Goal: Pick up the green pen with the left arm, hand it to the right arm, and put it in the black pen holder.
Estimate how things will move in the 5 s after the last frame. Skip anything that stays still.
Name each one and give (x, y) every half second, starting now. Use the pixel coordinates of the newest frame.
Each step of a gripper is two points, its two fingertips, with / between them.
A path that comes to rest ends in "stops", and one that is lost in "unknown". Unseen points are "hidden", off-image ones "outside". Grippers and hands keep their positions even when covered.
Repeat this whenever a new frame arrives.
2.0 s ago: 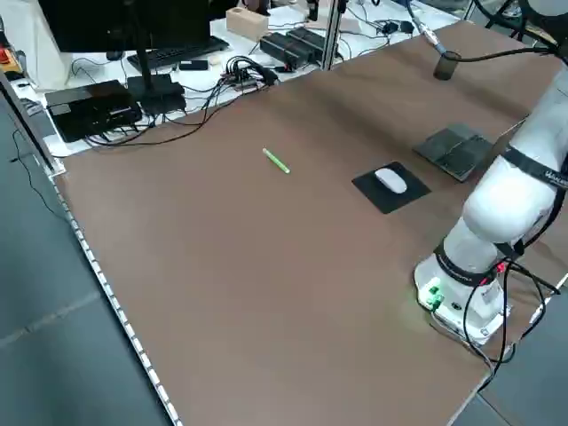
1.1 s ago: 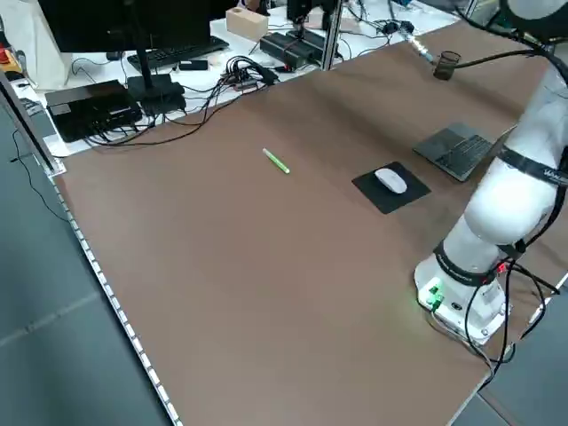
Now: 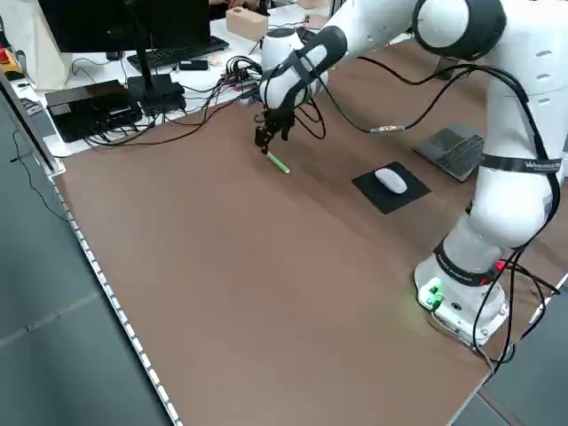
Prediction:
green pen: (276, 161) (276, 161) (277, 161) (277, 159) (278, 143) (279, 128) (306, 103) (340, 75) (371, 56) (399, 51) (413, 46)
left gripper: (264, 153)/(285, 139) (270, 159)/(286, 148) (275, 165)/(287, 156) (279, 167)/(288, 160) (281, 152)/(288, 146) (283, 137)/(289, 132) (309, 112)/(315, 109) (342, 85)/(348, 83) (371, 67)/(378, 66) (397, 63)/(403, 62) (407, 56)/(413, 56)

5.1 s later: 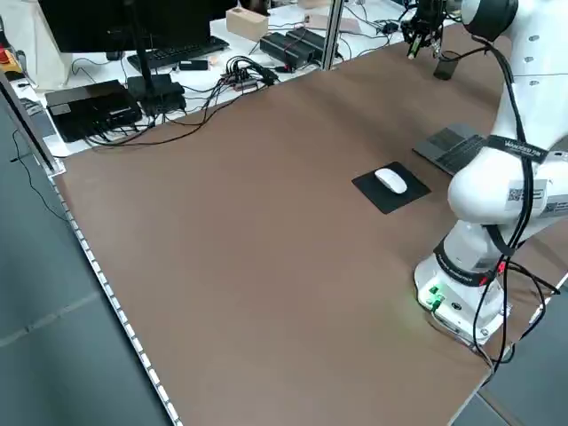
green pen: (415, 45) (419, 41) (422, 37) (424, 35) (426, 33) (427, 32) (429, 31) (432, 26) (436, 21) (439, 18) (441, 23)
left gripper: (409, 55)/(415, 55) (413, 50)/(419, 51) (416, 46)/(423, 47) (417, 44)/(424, 45) (418, 42)/(425, 44) (418, 42)/(426, 44) (415, 41)/(426, 45) (406, 36)/(423, 41) (396, 31)/(420, 37) (383, 25)/(411, 33) (351, 20)/(381, 22)
right gripper: outside outside outside outside (426, 18)/(441, 26) (427, 21)/(437, 26) (428, 23)/(434, 26) (431, 18)/(436, 20) (434, 12)/(439, 15) (436, 9)/(441, 12) (435, 15)/(440, 18)

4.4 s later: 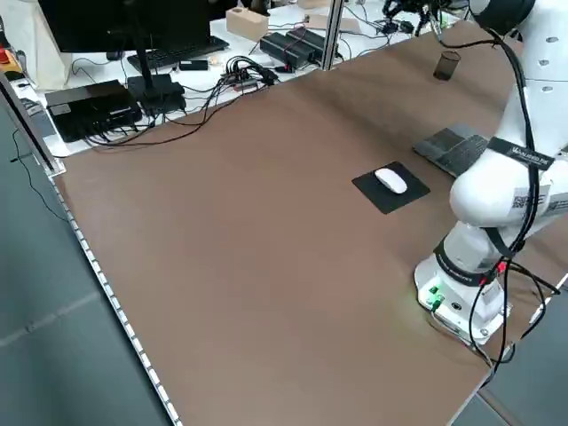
green pen: (439, 17) (440, 22) (441, 28) (442, 34) (444, 41) (445, 49) (448, 65) stops
left gripper: (389, 27)/(417, 35) (358, 21)/(387, 24) (327, 15)/(356, 13) (306, 12)/(336, 7) (300, 13)/(332, 8) (295, 14)/(328, 9) (292, 13)/(324, 8) (296, 14)/(328, 9) stops
right gripper: (436, 8)/(441, 11) (435, 14)/(440, 16) (435, 20)/(440, 22) (436, 26)/(440, 29) (437, 33)/(442, 36) (439, 40)/(444, 43) (435, 37)/(443, 43) outside outside outside outside

